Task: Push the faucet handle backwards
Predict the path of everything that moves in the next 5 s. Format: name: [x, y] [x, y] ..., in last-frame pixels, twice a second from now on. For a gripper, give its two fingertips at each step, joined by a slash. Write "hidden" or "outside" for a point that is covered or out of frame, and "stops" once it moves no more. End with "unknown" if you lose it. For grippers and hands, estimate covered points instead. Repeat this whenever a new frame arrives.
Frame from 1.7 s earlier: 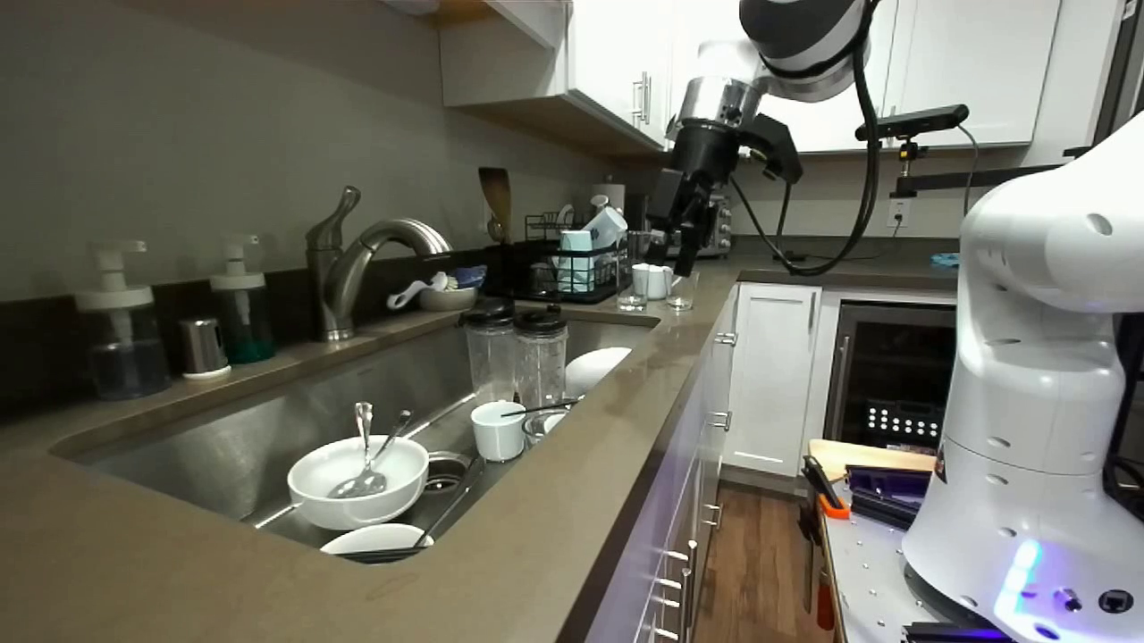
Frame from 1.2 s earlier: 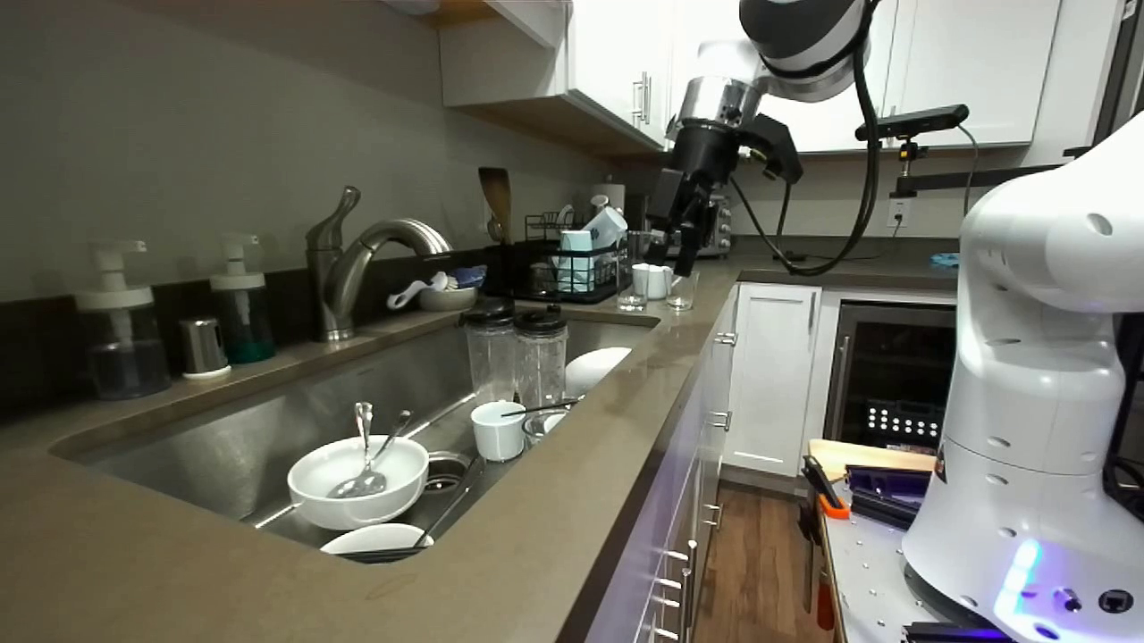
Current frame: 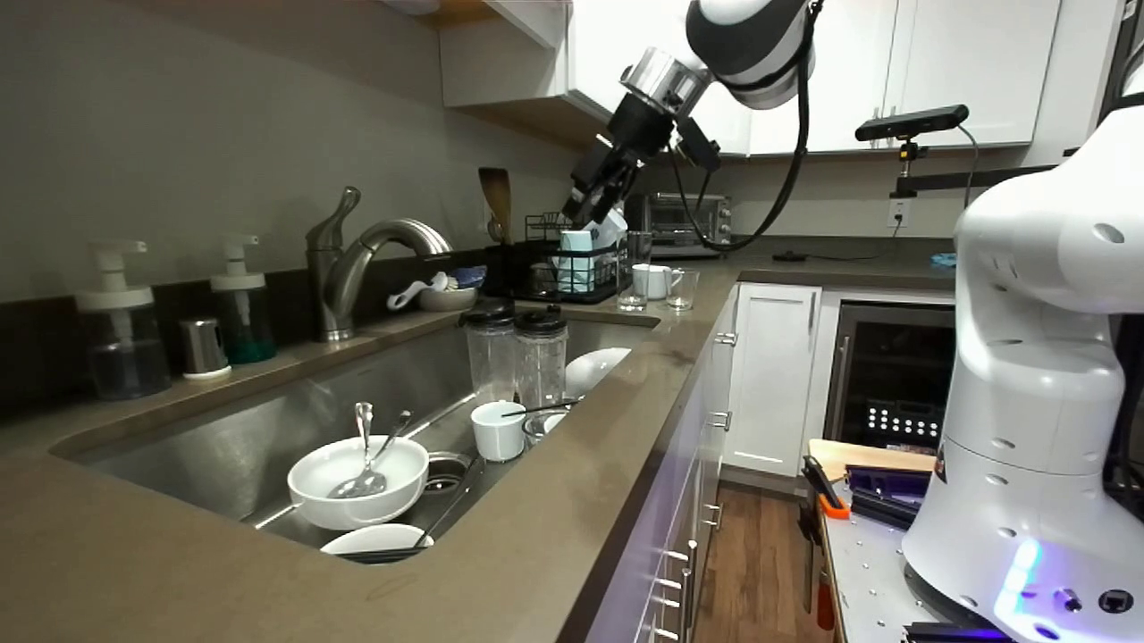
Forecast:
gripper: [594, 222]/[568, 219] [532, 193]/[506, 194] [481, 182]/[454, 183] [428, 172]/[405, 170] [396, 188]/[389, 188] [376, 205]/[376, 205] [365, 222]/[364, 222] [363, 222]/[363, 222] [358, 215]/[357, 215] stops

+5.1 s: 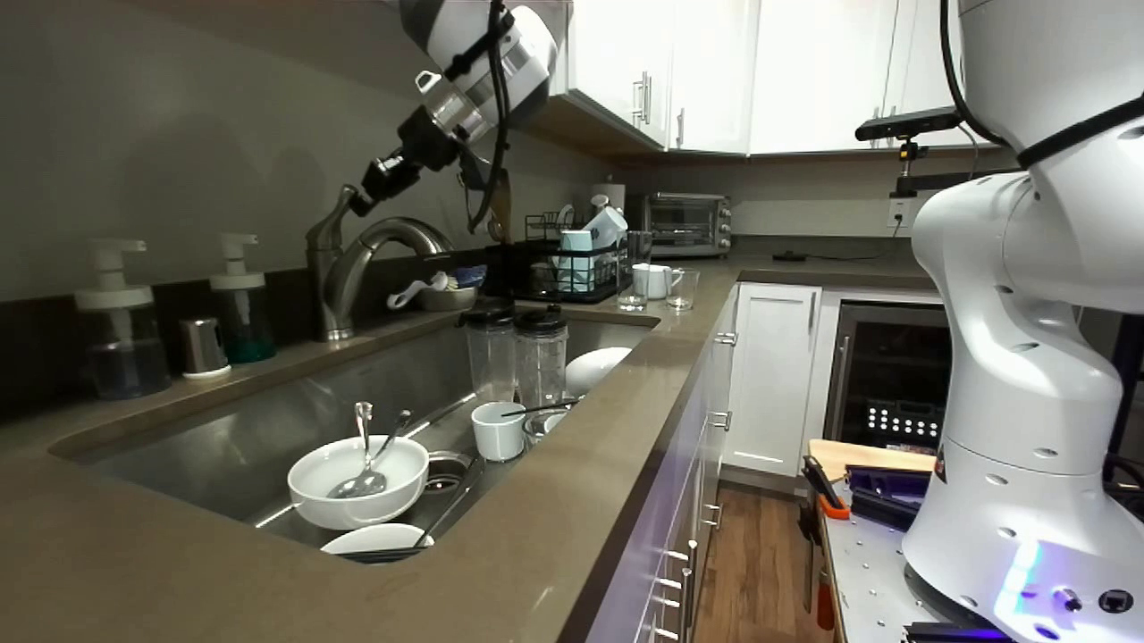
gripper: [356, 213]/[355, 213] [350, 209]/[350, 209] [301, 141]/[301, 141] [293, 124]/[292, 124] [318, 167]/[318, 167] [324, 177]/[324, 176] [316, 174]/[315, 174] [317, 185]/[316, 185] [338, 199]/[338, 199] [341, 203]/[341, 203] [352, 203]/[352, 203]

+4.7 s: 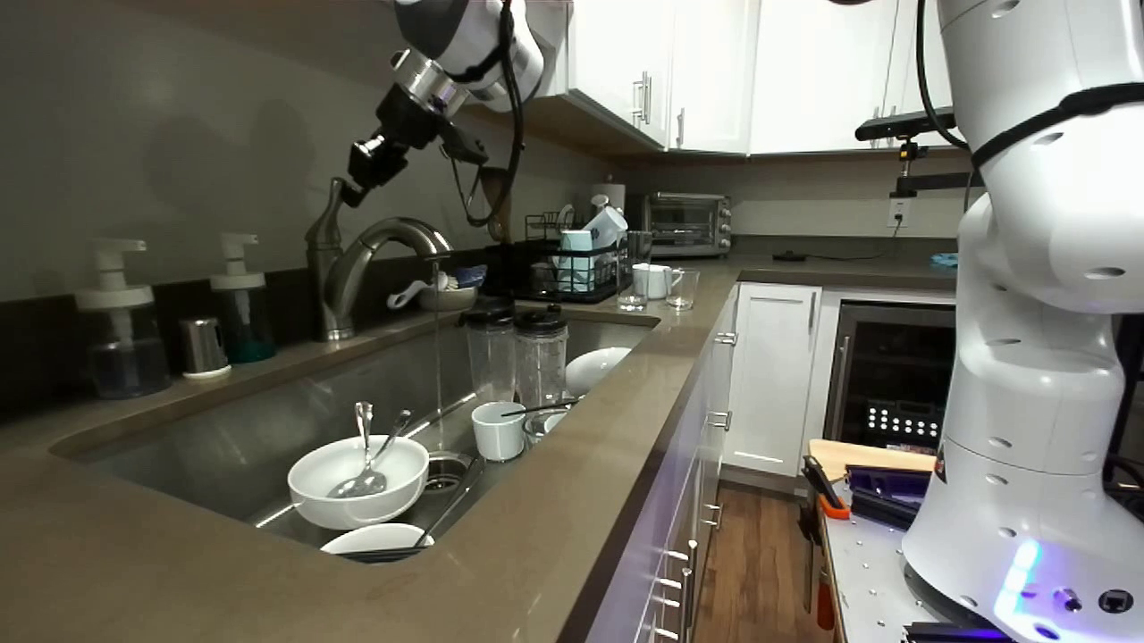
gripper: [348, 205]/[348, 205] [352, 203]/[352, 203] [347, 203]/[347, 203] [342, 201]/[341, 201] [336, 198]/[336, 198] [352, 200]/[352, 200] [348, 190]/[347, 190] [343, 183]/[343, 183] [326, 171]/[326, 171] stops

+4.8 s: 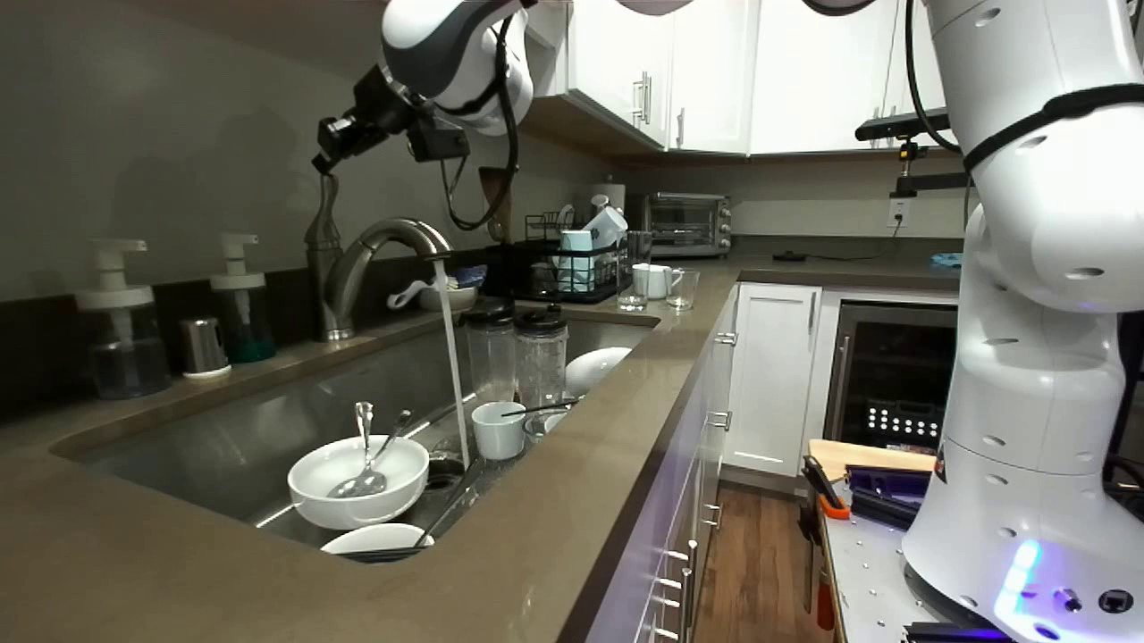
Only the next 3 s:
gripper: [318, 168]/[318, 168] [320, 169]/[319, 169] [322, 170]/[322, 170] [328, 171]/[328, 171] [333, 171]/[332, 171] [345, 170]/[345, 170] [385, 180]/[385, 180]

